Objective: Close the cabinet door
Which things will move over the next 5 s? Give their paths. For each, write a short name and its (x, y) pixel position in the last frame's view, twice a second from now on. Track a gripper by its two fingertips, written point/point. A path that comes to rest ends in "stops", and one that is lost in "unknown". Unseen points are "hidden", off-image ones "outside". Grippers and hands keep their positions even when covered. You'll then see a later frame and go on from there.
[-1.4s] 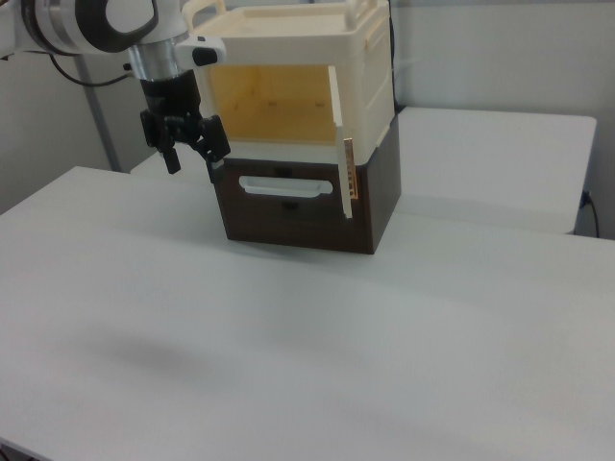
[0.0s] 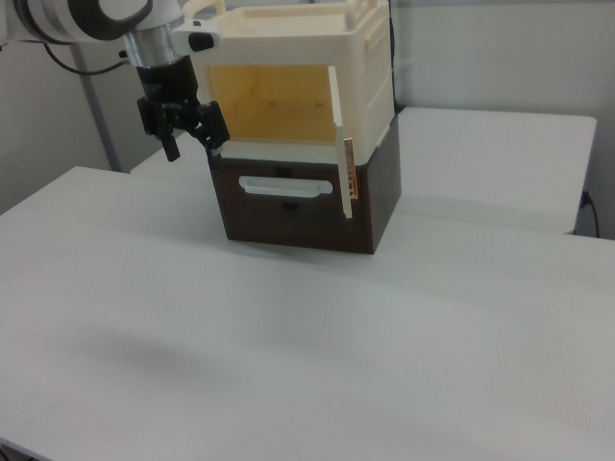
cream cabinet door with orange handle: (341, 139) (341, 139) (341, 139) (341, 139) (341, 139) (341, 139) (297, 136) (274, 126) (268, 116) (272, 110) (276, 105)
gripper: (218, 167)/(178, 159) (221, 153)/(180, 147) (264, 123)/(222, 115) (316, 89)/(274, 79) (401, 75)/(357, 58) (426, 114)/(382, 97) (358, 139)/(317, 124) (307, 131)/(266, 119) (275, 106)/(236, 100) (283, 93)/(244, 88) (285, 111)/(247, 107)

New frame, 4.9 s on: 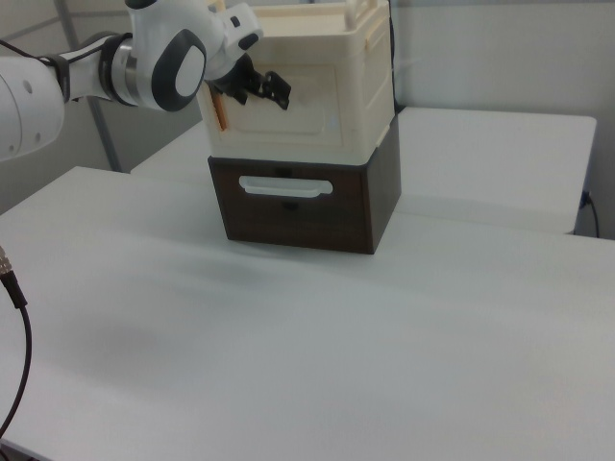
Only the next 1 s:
gripper: (286, 104)/(247, 100) (260, 159)/(219, 156) (223, 177)/(182, 173)

